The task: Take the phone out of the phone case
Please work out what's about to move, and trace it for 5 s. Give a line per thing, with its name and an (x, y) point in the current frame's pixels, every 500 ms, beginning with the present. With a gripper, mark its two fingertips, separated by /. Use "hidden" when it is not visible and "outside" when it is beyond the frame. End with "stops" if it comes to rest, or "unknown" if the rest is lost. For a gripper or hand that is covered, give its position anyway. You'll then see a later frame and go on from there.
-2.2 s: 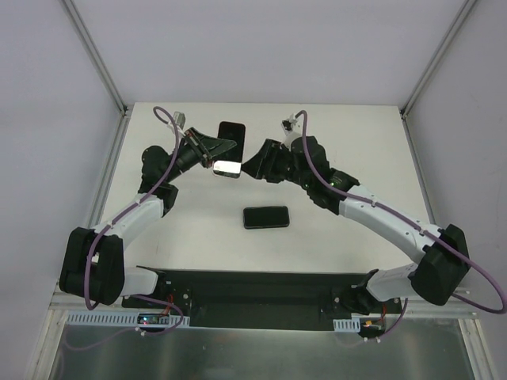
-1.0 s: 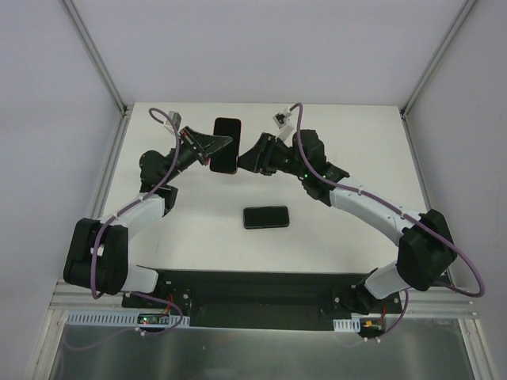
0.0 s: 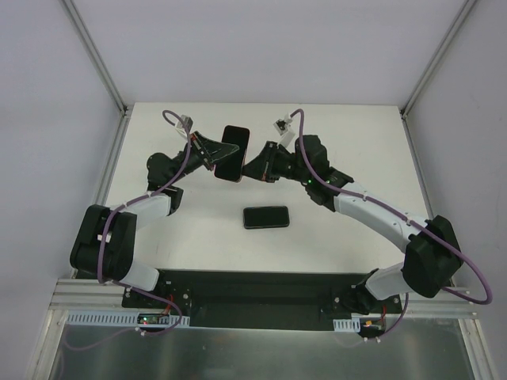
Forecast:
black smartphone: (232, 154) (233, 154) (238, 160) (242, 165) (243, 168) (246, 166) (247, 163) (243, 161) (238, 155) (238, 157) (239, 171)
pink phone case: (232, 154) (233, 154) (238, 160) (242, 165) (243, 168) (246, 166) (247, 163) (243, 161) (238, 155) (238, 157) (240, 170)
robot's left gripper: (240, 151)/(240, 150) (242, 151)/(241, 150) (249, 159)/(249, 158) (254, 178)/(257, 170) (257, 177)/(260, 169) (248, 169)/(250, 163) (246, 165)/(246, 165) (243, 165)/(243, 164) (239, 159)/(238, 158) (238, 156)/(237, 155) (247, 171)/(248, 165)
robot's right gripper: (238, 170)/(239, 170) (238, 170)/(239, 171) (246, 179)/(247, 179) (254, 177)/(254, 177) (256, 179)/(256, 179) (262, 176)/(262, 176) (260, 175)/(260, 175) (254, 172)/(257, 174) (245, 167)/(248, 169) (240, 167)/(241, 168) (246, 180)/(247, 180)

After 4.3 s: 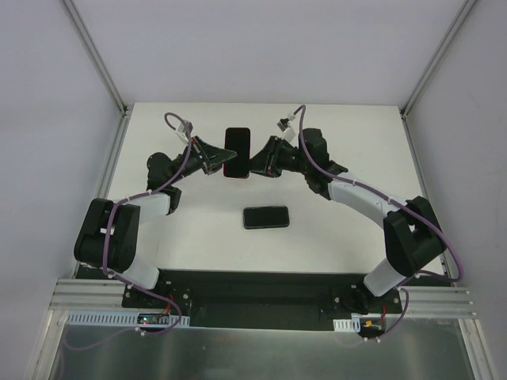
black smartphone: (237, 153) (239, 166) (241, 179) (263, 177) (272, 175) (272, 176) (272, 176) (275, 177) (277, 179) hidden (276, 177)
pink phone case: (237, 153) (239, 166) (242, 179) (265, 176) (275, 174) (276, 174) (277, 174) (280, 173) hidden (285, 172) (285, 171)
robot's left gripper: (238, 156)/(238, 156) (241, 162)/(241, 161) (247, 177)/(252, 170) (240, 175)/(249, 170) (261, 192)/(279, 197) (257, 184)/(279, 192) (258, 179)/(279, 189) (261, 179)/(278, 188) (265, 179)/(275, 185) (273, 182)/(274, 182) (273, 180)/(275, 181)
robot's right gripper: (240, 166)/(242, 168) (245, 173)/(246, 174) (252, 189)/(252, 189) (272, 185)/(273, 185) (280, 182)/(281, 182) (279, 183)/(279, 183) (279, 183)/(279, 183) (277, 182)/(277, 182) (275, 179)/(276, 180) (279, 181)/(280, 181) (280, 179)/(280, 179)

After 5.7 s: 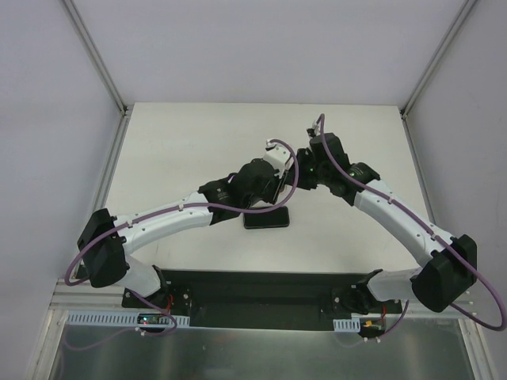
black smartphone: (278, 177) (280, 176) (282, 175) (277, 174) (268, 174) (266, 175) hidden hidden hidden (215, 166) (215, 166)
pink phone case: (285, 169) (287, 167) (290, 165) (286, 167) (280, 172) (280, 186) (285, 206) (313, 186) (341, 180) (344, 189) (345, 192)
robot's left gripper: (273, 181)/(279, 185) (272, 177)/(277, 180) (270, 176)/(274, 179) (270, 179)/(271, 179) (262, 185)/(263, 185) (262, 183)/(263, 184) (225, 165)/(227, 165) (218, 167)/(219, 167) (209, 179)/(210, 179) (208, 176)/(209, 176) (212, 174)/(219, 176)
robot's right gripper: (282, 180)/(283, 180) (282, 177)/(283, 177) (281, 176)/(282, 176) (278, 177)/(279, 178) (273, 185)/(273, 185) (280, 187)/(280, 187) (296, 215)/(296, 215) (324, 188)/(325, 188) (350, 189)/(351, 189) (342, 183)/(363, 196) (348, 179)/(371, 193)

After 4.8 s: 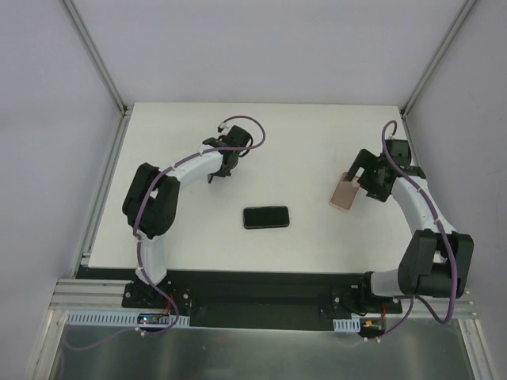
robot's left gripper: (211, 172)/(213, 172) (213, 177)/(226, 181) (214, 164)/(234, 166) (205, 200)/(227, 200) (198, 217)/(220, 216) stops
robot's right gripper: (345, 179)/(367, 193) (350, 182)/(374, 196) (323, 197)/(350, 203) (274, 222)/(298, 212) (266, 223)/(281, 205) (268, 226)/(278, 205) (265, 220)/(275, 198) (259, 199)/(272, 180) (259, 209)/(273, 195) (259, 220)/(275, 204) (259, 223)/(274, 204)

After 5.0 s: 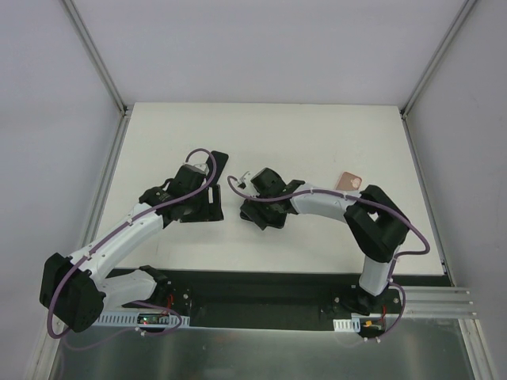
robot's left gripper: (202, 218)/(223, 217) (202, 217)/(224, 216) (203, 216)/(224, 214) (212, 205)/(232, 199) (212, 212)/(231, 203) (221, 220)/(236, 207) (222, 218)/(237, 205) (221, 217)/(235, 204) (221, 217)/(235, 205) (222, 219)/(236, 206) (226, 220)/(240, 206)
robot's right gripper: (259, 223)/(275, 204) (262, 231)/(276, 212) (267, 226)/(279, 214) (265, 225)/(281, 213) (263, 222)/(280, 214) (261, 227)/(278, 218) (253, 234)/(273, 222) (254, 234)/(275, 221) (258, 230)/(272, 221) (259, 230)/(275, 221) (255, 228)/(271, 219)

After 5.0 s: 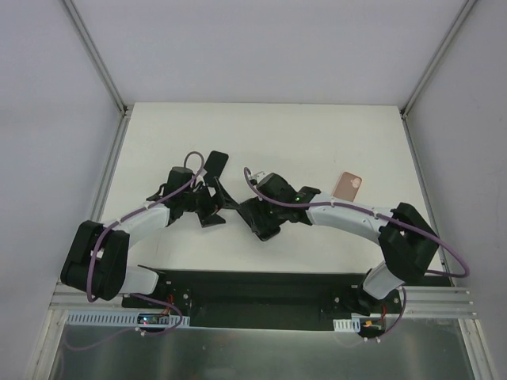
black smartphone in dark case: (258, 219) (257, 217) (257, 217) (257, 216) (259, 214) (260, 212) (259, 211) (258, 209) stops
robot's left gripper: (227, 219)/(240, 206) (239, 212)/(249, 201) (246, 200)/(251, 193) (249, 201)/(254, 195) (252, 200)/(254, 198) (254, 198)/(254, 197) (251, 199)/(252, 198) (254, 195)/(254, 194) stops
robot's right gripper: (255, 228)/(271, 219) (252, 225)/(269, 216) (253, 225)/(269, 217) (252, 226)/(269, 217) (254, 221)/(271, 213) (254, 221)/(271, 213) (269, 200)/(292, 193) (270, 215)/(292, 207) (270, 214)/(292, 206) (274, 210)/(296, 203) (274, 210)/(294, 203)

